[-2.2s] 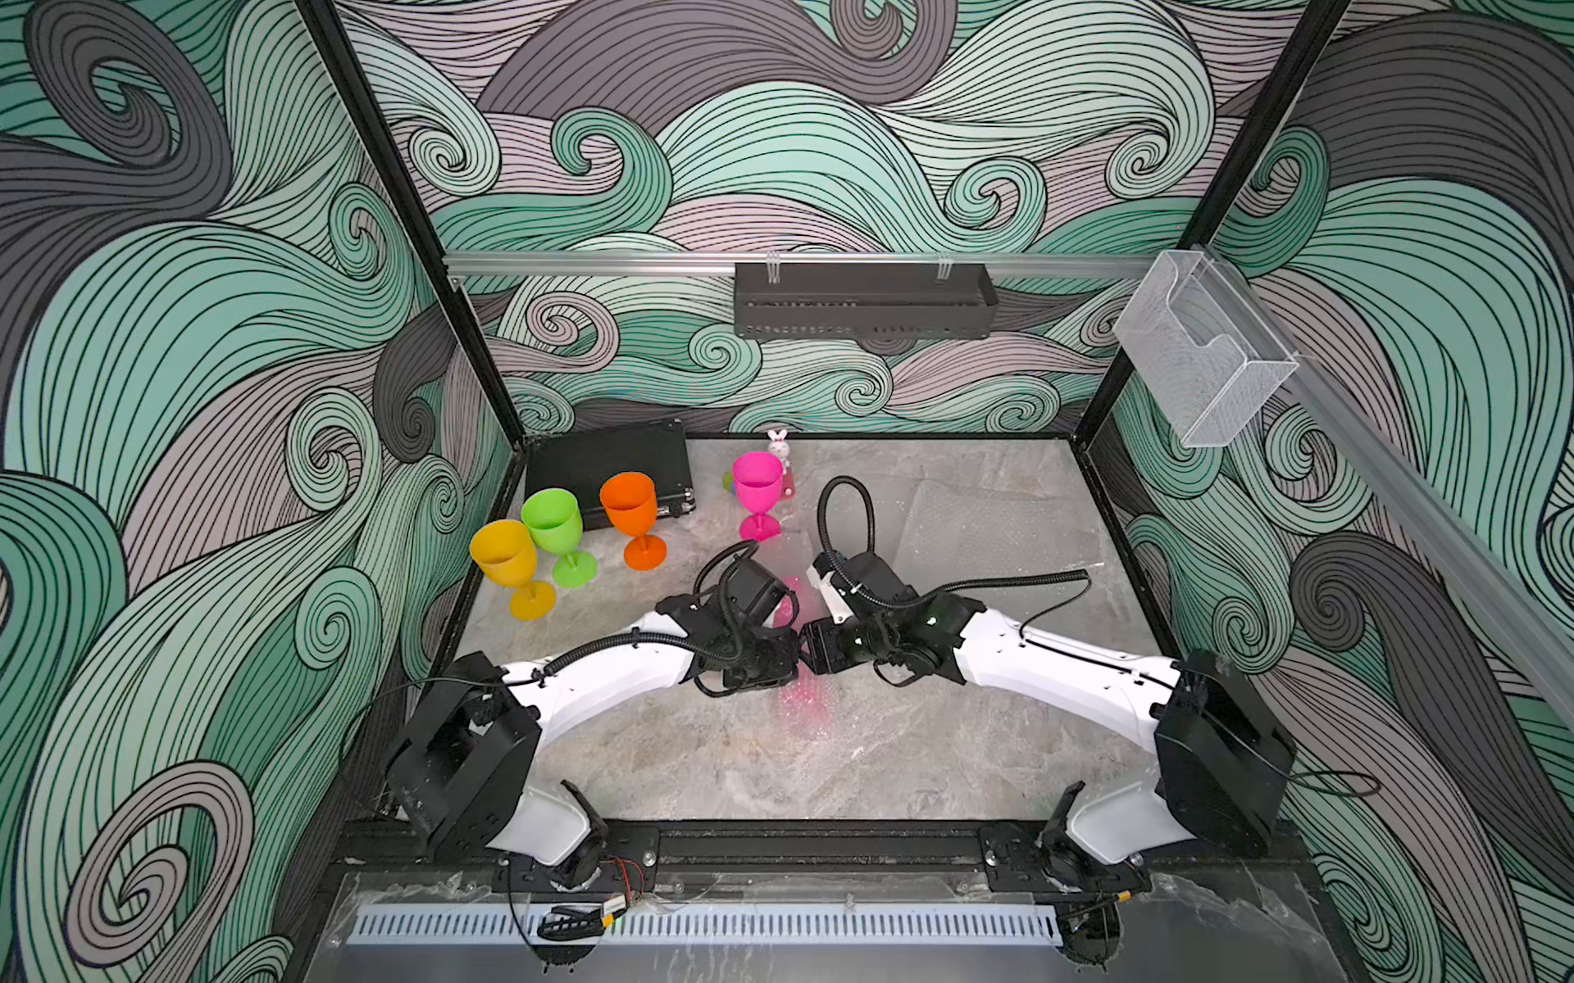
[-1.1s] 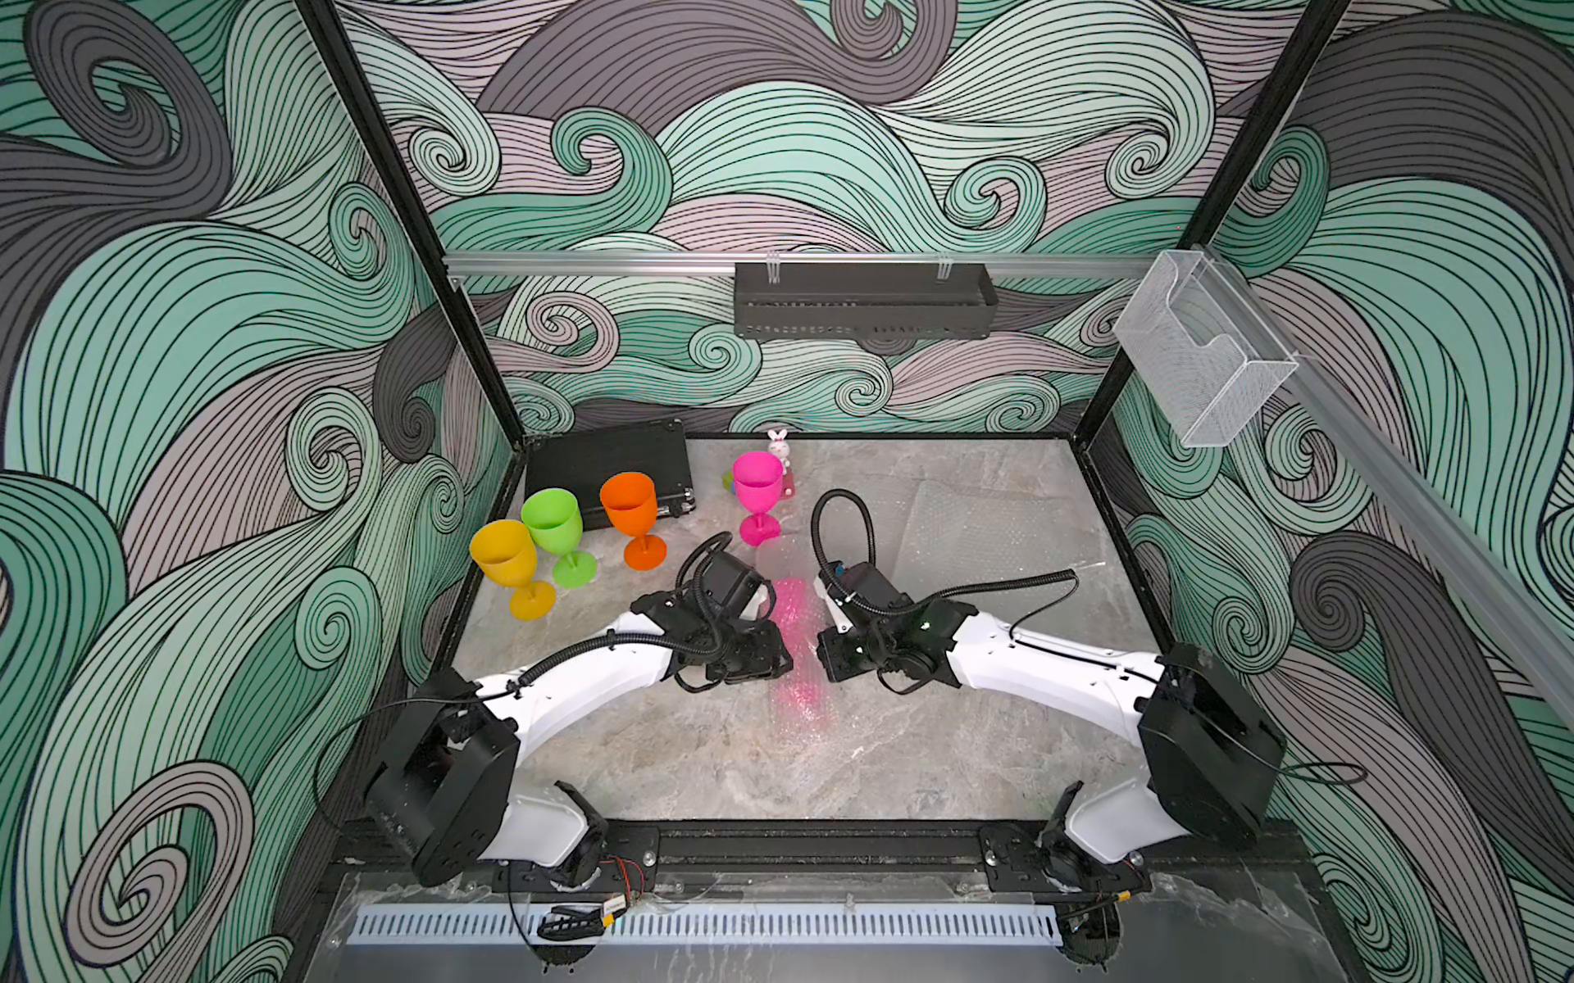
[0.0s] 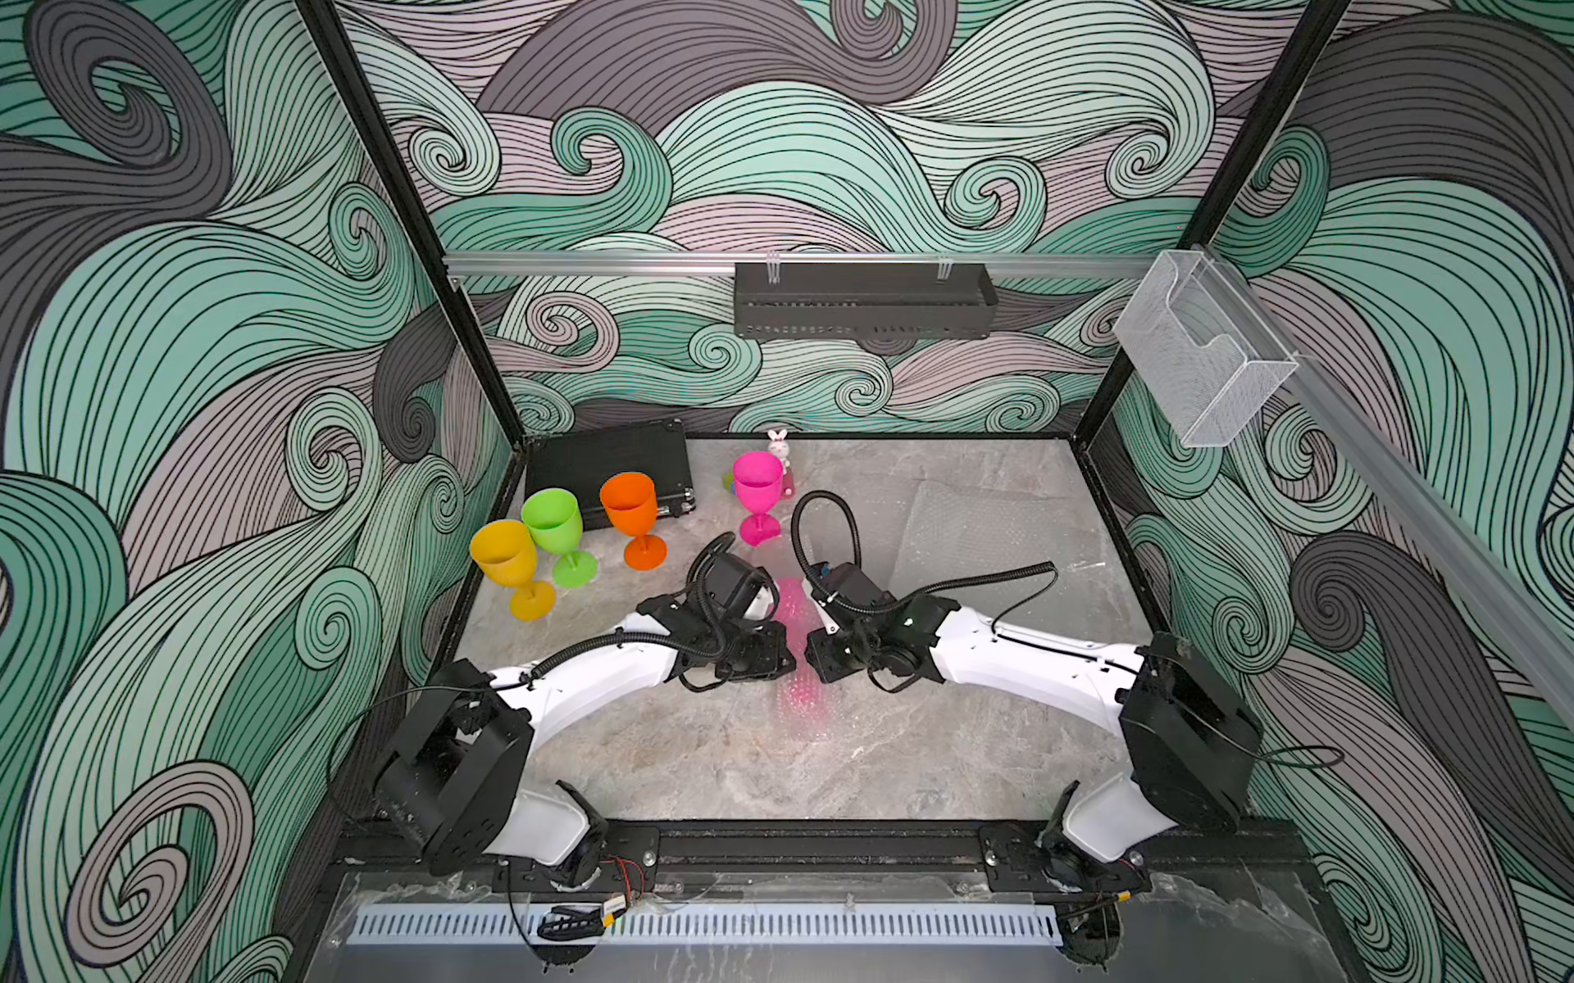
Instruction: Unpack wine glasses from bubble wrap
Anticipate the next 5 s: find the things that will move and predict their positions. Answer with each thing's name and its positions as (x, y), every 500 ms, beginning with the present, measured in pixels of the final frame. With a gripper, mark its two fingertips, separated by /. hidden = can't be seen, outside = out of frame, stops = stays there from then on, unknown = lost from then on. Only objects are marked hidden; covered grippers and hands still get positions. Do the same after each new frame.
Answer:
clear bubble wrap sheet: (797, 651) (797, 651) (797, 650) (797, 648) (795, 645) (793, 644) (793, 645) (797, 646) (810, 652) (831, 665) (841, 668)
robot's left gripper: (788, 667)/(794, 666) (790, 669)/(792, 669) (789, 672)/(790, 672) (786, 675)/(788, 675) (785, 677)/(787, 677) (784, 677)/(786, 677) (781, 679)/(783, 679) (774, 685)/(782, 684) (747, 666)/(769, 662) stops
robot's right gripper: (808, 656)/(826, 649) (799, 634)/(819, 627) (799, 627)/(811, 622) (794, 626)/(804, 624) (789, 620)/(797, 621) (789, 615)/(794, 617) (791, 611)/(795, 613) (806, 612)/(810, 615) (839, 607)/(843, 608) (890, 643)/(900, 646) (914, 640)/(935, 645)

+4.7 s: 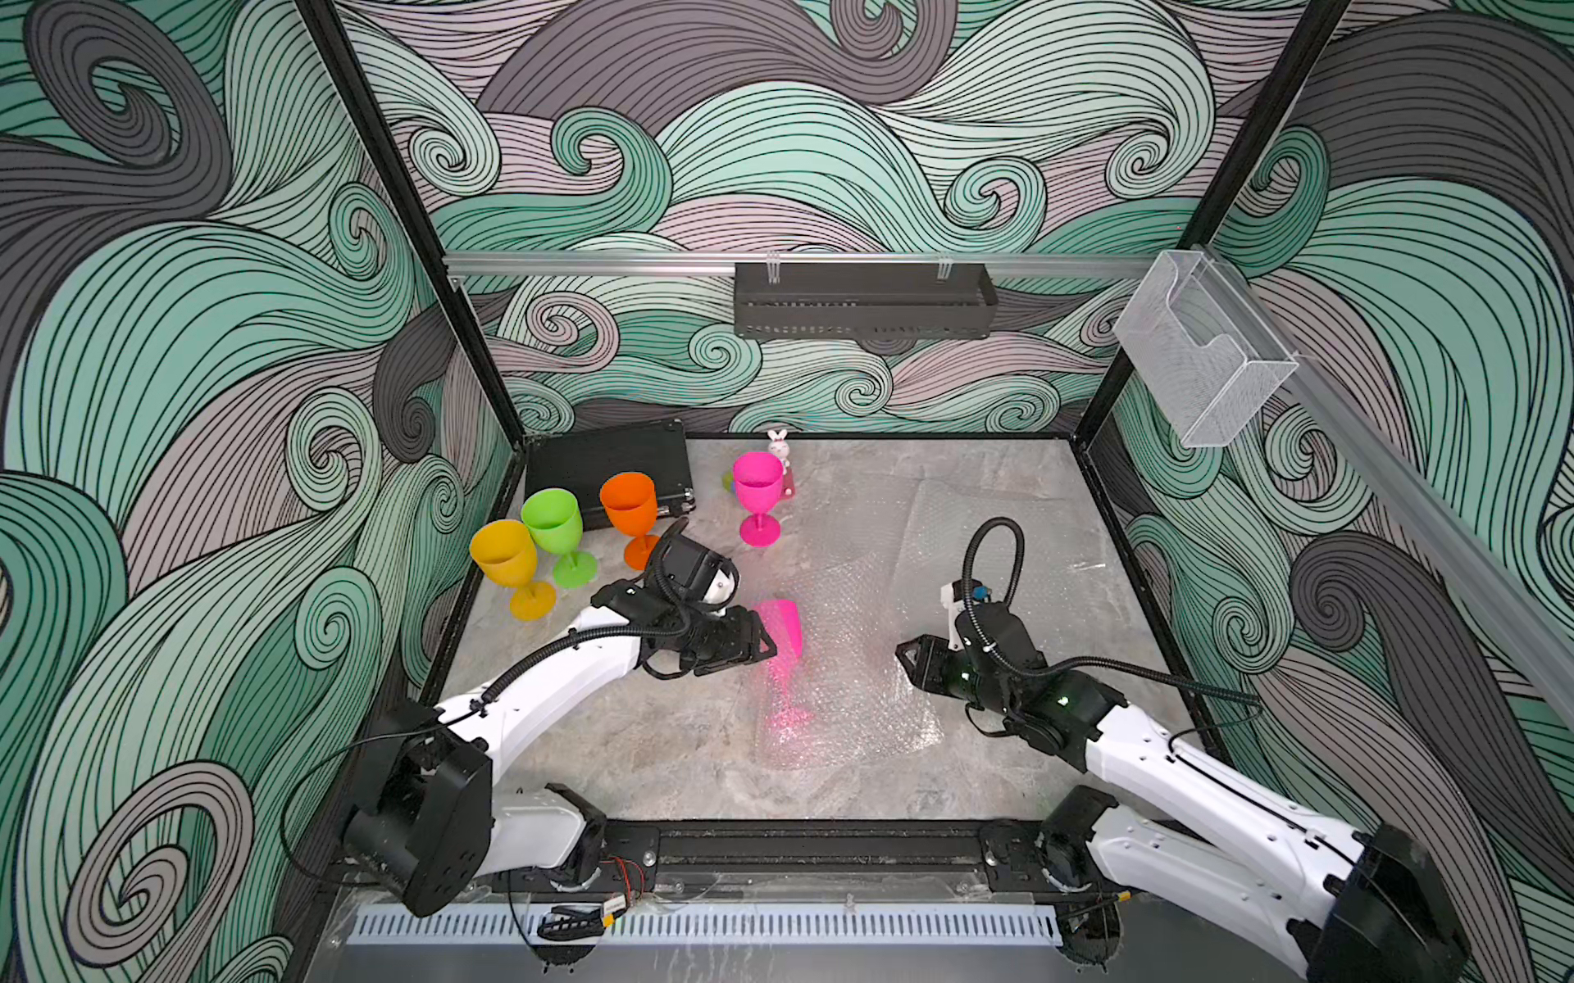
clear bubble wrap sheet: (841, 668) (841, 668) (811, 673) stops
robot's left gripper: (741, 659)/(774, 651) (744, 669)/(779, 663) (660, 684)/(699, 679) (711, 672)/(744, 660) (720, 672)/(751, 658) (712, 672)/(743, 657) (705, 666)/(735, 650) (704, 628)/(729, 608) (729, 597)/(745, 572) (742, 604)/(751, 588) (746, 608)/(747, 607)
robot's right gripper: (898, 649)/(916, 654) (906, 638)/(927, 641) (881, 634)/(899, 636) (860, 631)/(878, 633) (793, 679)/(813, 677) (778, 691)/(798, 688) (786, 691)/(795, 690) (793, 679)/(799, 676) (801, 670)/(806, 663) (804, 664)/(809, 656) (803, 662)/(809, 650)

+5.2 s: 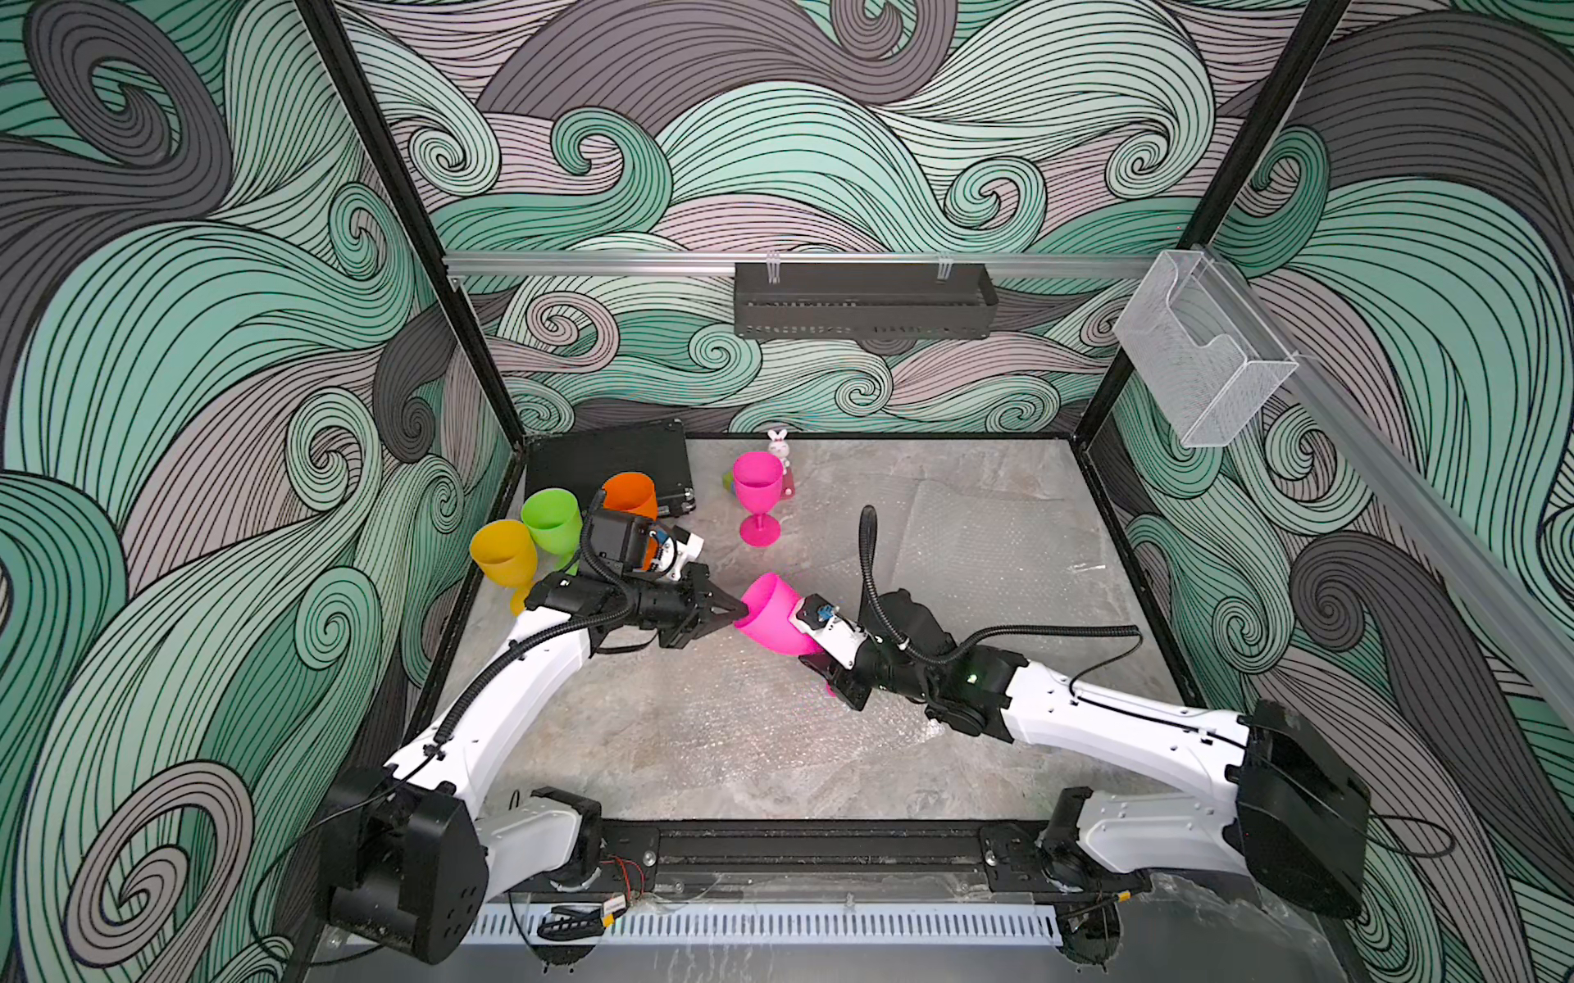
pink wine glass: (784, 627) (770, 622) (735, 590) (713, 539) (713, 526) stops
robot's left gripper: (746, 614)/(747, 613) (730, 612)/(732, 611) (692, 568)/(694, 567) (683, 512)/(685, 512) (684, 507)/(686, 507) (669, 495)/(692, 494) (639, 540)/(668, 535) (611, 624)/(655, 613) (566, 587)/(619, 577) (569, 583)/(619, 575) (574, 570)/(632, 563)
robot's right gripper: (800, 660)/(809, 642) (794, 671)/(817, 622) (820, 640)/(851, 596) (838, 633)/(872, 593) (841, 634)/(875, 593) (843, 635)/(878, 600) (865, 632)/(905, 614) (934, 608)/(992, 608) (991, 558)/(1056, 567) (982, 576)/(1043, 580) (981, 558)/(1040, 561)

